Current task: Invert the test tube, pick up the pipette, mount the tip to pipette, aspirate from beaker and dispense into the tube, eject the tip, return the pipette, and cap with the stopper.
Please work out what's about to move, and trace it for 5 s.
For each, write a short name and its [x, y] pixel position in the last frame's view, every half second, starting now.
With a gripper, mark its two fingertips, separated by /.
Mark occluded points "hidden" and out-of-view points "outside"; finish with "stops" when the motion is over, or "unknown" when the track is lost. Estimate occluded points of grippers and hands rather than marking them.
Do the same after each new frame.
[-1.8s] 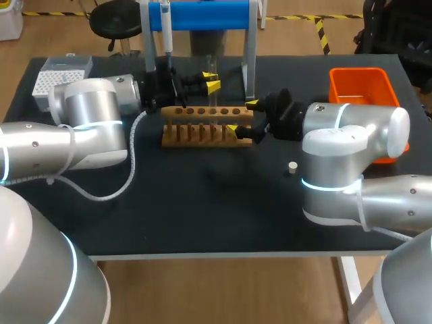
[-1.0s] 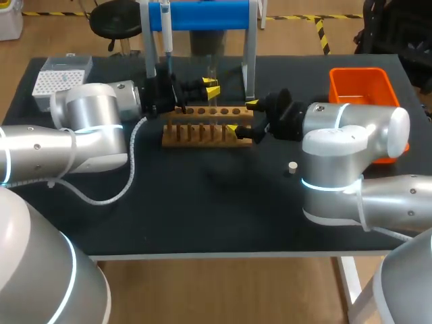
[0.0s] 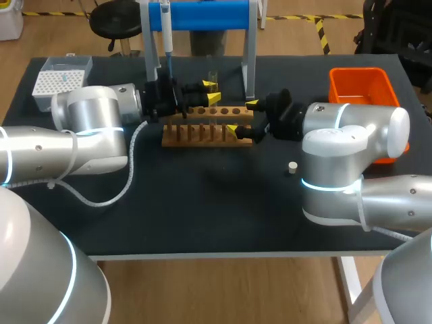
robot's left gripper: [218, 87]/[221, 93] [206, 74]/[213, 95] [162, 80]/[174, 101] [124, 90]/[141, 111] [105, 94]/[125, 114] [53, 89]/[80, 105] [24, 79]/[53, 91] [21, 69]/[50, 77] [32, 68]/[60, 74] [42, 73]/[70, 76] [46, 75]/[74, 78]

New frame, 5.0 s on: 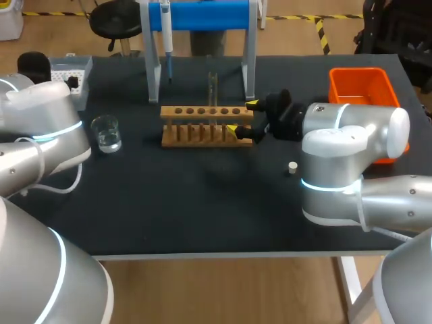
robot's left gripper: [46, 75]/[74, 78] [46, 75]/[75, 78] [47, 75]/[75, 78] [48, 75]/[77, 78] [49, 71]/[77, 74] [57, 72]/[71, 73] [57, 73]/[70, 74] [57, 74]/[70, 75] [59, 74]/[69, 75] [62, 75]/[67, 75] [63, 74]/[65, 74]

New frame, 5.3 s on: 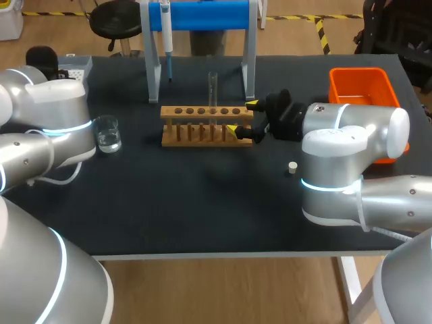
blue pipette tip: hidden hidden hidden hidden hidden hidden hidden [101, 70] [138, 75] [167, 79] [186, 81]
robot's left gripper: [63, 72]/[65, 72] [62, 69]/[64, 69] [61, 66]/[64, 66] [59, 60]/[62, 61] [59, 56]/[61, 56] [72, 52]/[74, 52] [65, 52]/[66, 53] [104, 59]/[105, 60] [143, 70]/[144, 71] [173, 68]/[174, 69] [191, 69]/[191, 70]

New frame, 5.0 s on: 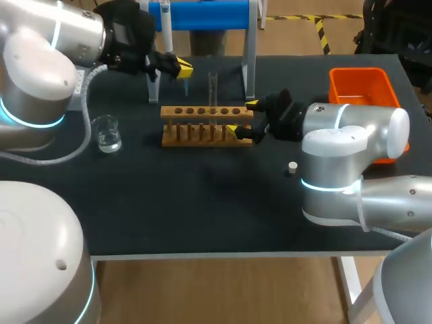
blue pipette tip: [186, 81] [192, 84] [194, 85] [193, 84] [193, 84] [193, 84] [197, 87] [202, 89] [205, 91] stops
robot's left gripper: [191, 69]/[191, 70] [200, 71]/[201, 73] [198, 71]/[199, 72] [199, 71]/[199, 73] [198, 71]/[199, 73] [198, 71]/[199, 73] [202, 74]/[202, 75] [211, 79]/[211, 81] stops
robot's right gripper: [227, 128]/[243, 108] [227, 128]/[243, 108] [227, 128]/[243, 108] [227, 128]/[243, 108] [224, 126]/[239, 105] [237, 128]/[246, 103] [243, 135]/[248, 108] [237, 140]/[239, 113] [236, 125]/[235, 100] [222, 117]/[221, 92] [211, 110]/[211, 86]

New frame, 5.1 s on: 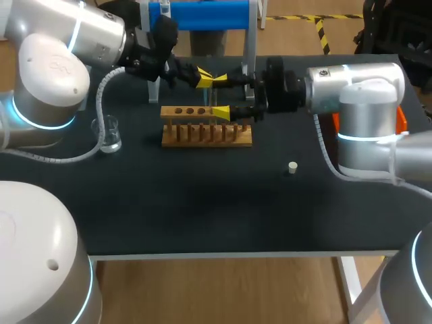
blue pipette tip: [205, 91] [205, 91] [205, 91] [205, 91] [205, 91] [230, 99] [258, 107] [291, 115] [324, 124] [337, 127] [337, 127]
robot's left gripper: [211, 80]/[212, 81] [211, 80]/[212, 81] [211, 80]/[212, 81] [211, 80]/[212, 81] [212, 80]/[213, 82] [209, 73]/[215, 88] [207, 70]/[216, 91] [207, 70]/[216, 91] [207, 70]/[216, 91] [207, 70]/[216, 91] [175, 57]/[189, 75]
robot's right gripper: [210, 110]/[209, 85] [201, 107]/[199, 83] [194, 103]/[193, 89] [193, 100]/[192, 92] [195, 96]/[194, 94] [208, 100]/[207, 99] [257, 114]/[257, 112] [305, 125]/[305, 123] [323, 131]/[323, 129] stops

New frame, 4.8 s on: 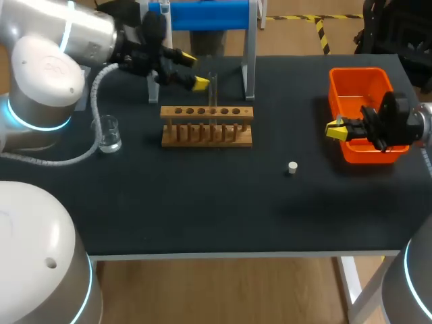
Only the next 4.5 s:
robot's left gripper: [198, 63]/[209, 83] [147, 47]/[166, 63] [137, 37]/[163, 48] [134, 31]/[165, 39] [138, 27]/[170, 31] [144, 25]/[177, 27] [147, 24]/[180, 25] [151, 23]/[179, 23] [153, 20]/[178, 21] [155, 18]/[176, 19]

